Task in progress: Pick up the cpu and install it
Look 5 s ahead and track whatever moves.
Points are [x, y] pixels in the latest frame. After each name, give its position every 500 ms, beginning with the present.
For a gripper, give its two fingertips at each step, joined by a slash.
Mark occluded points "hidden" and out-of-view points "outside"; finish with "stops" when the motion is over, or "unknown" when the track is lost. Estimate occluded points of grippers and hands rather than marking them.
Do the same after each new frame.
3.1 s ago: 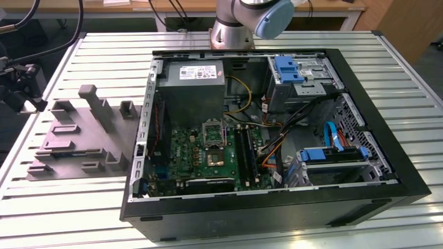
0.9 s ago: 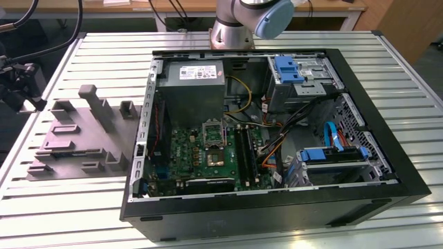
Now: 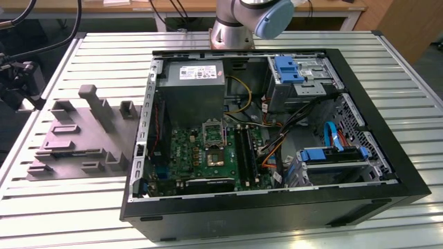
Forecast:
gripper: [41, 112]/[22, 113] [40, 111]/[21, 112] [39, 110]/[20, 111] [38, 108]/[18, 109] [37, 107]/[17, 108] [36, 107]/[16, 108] stops

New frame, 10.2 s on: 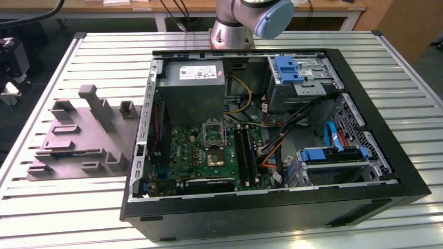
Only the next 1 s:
gripper: [26, 96]/[5, 97] [20, 89]/outside [13, 82]/outside

